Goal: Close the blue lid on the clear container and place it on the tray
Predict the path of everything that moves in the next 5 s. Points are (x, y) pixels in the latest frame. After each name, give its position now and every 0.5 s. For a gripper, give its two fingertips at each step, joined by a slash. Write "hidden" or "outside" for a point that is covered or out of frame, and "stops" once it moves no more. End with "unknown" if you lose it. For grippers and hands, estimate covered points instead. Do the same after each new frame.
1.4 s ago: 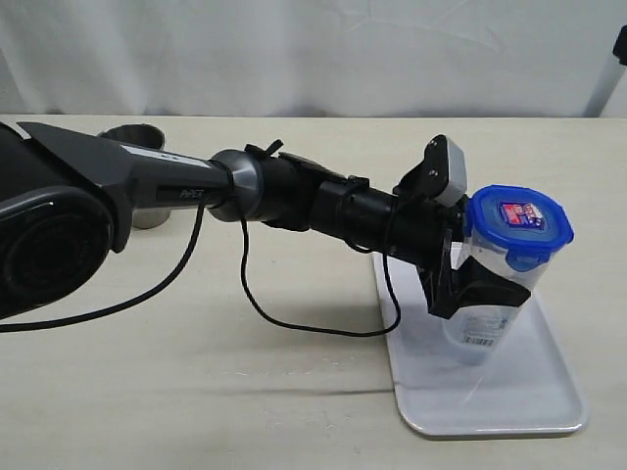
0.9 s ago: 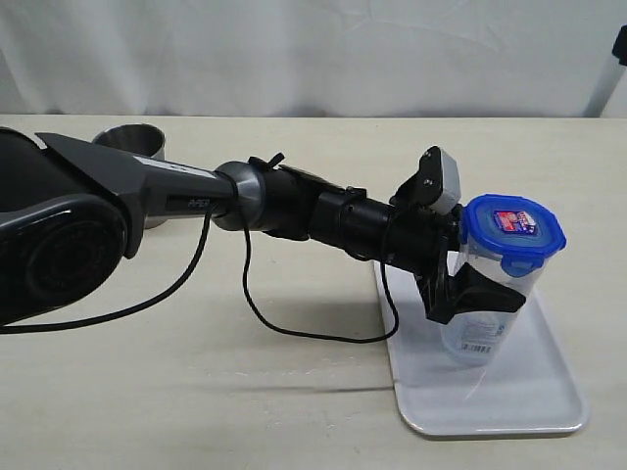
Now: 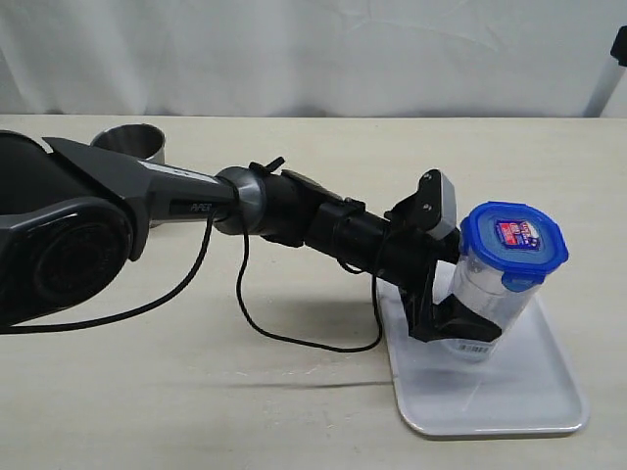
left gripper: (501, 332)/(523, 266) (433, 252)/(450, 205) (365, 173)/(376, 144) (297, 93)/(303, 82) outside outside outside outside outside outside outside

